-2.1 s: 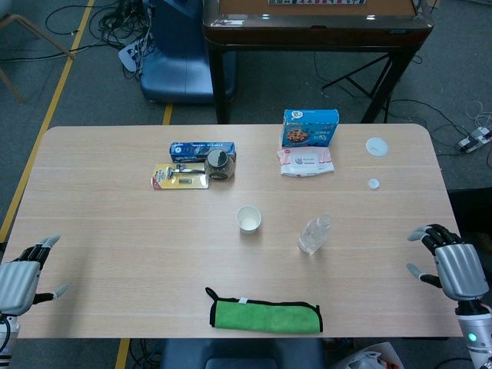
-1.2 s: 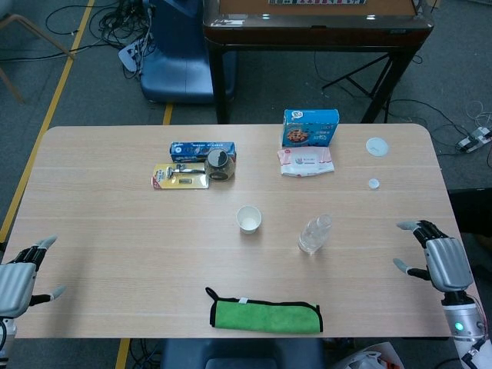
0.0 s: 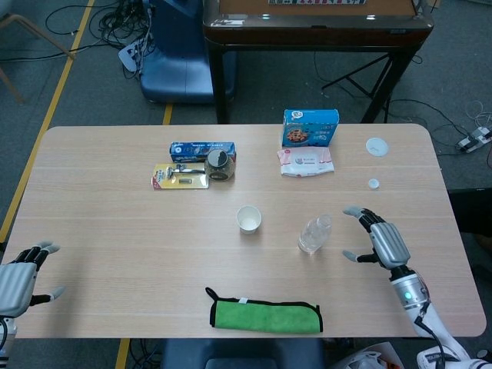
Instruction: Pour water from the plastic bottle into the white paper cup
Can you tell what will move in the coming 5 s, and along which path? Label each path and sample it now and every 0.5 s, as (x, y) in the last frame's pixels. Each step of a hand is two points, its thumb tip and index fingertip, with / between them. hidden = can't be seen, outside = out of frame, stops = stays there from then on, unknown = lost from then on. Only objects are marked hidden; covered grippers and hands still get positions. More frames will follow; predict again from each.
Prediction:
clear plastic bottle: (314, 234) (314, 234) (313, 235) (306, 239) (304, 242) (302, 244) (304, 244) (308, 239) (314, 229) (312, 216) (306, 205)
left robot hand: (65, 287)/(60, 248) (64, 288)/(60, 251) (63, 288)/(58, 253) (61, 288)/(57, 255) (60, 289)/(56, 256) (60, 288)/(56, 256) stops
right robot hand: (343, 251)/(343, 211) (325, 247)/(323, 208) (312, 250)/(308, 211) (305, 253)/(300, 214) (302, 257)/(295, 220) (299, 259)/(293, 227) (299, 259)/(295, 231) (302, 253)/(300, 227) (307, 242)/(306, 215) (309, 229)/(304, 201) (309, 218)/(300, 191)

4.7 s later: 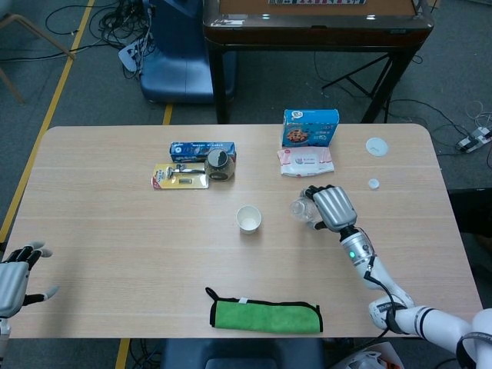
clear plastic bottle: (308, 211) (305, 201) (302, 194) (299, 193) (298, 193) (296, 193) (294, 194) (294, 192) stops
right robot hand: (307, 224)/(301, 196) (310, 214)/(300, 187) (310, 206)/(298, 181) (307, 205)/(293, 181) (303, 205)/(287, 181) (300, 204)/(283, 182) (296, 205)/(279, 184) (294, 204)/(277, 183) stops

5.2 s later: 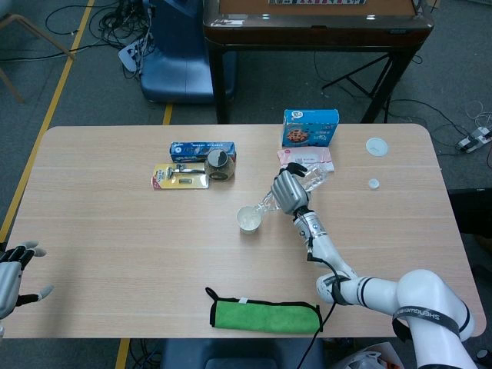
clear plastic bottle: (292, 190) (292, 190) (291, 196) (294, 198) (301, 208) (311, 213) (318, 214) stops
left robot hand: (53, 285)/(46, 253) (52, 285)/(46, 253) (53, 285)/(47, 253) (54, 287)/(45, 263) (55, 288)/(47, 264) (55, 287)/(48, 264) (55, 288)/(47, 264) (55, 288)/(48, 265) (56, 289)/(49, 266) (59, 290)/(52, 267) (65, 291)/(60, 266)
right robot hand: (291, 204)/(274, 184) (291, 204)/(274, 184) (291, 208)/(276, 186) (301, 211)/(285, 186) (307, 222)/(294, 193) (311, 228)/(304, 198) (315, 230)/(313, 200) (316, 232)/(317, 202) (324, 233)/(321, 198) (341, 236)/(337, 197) (376, 252)/(371, 211)

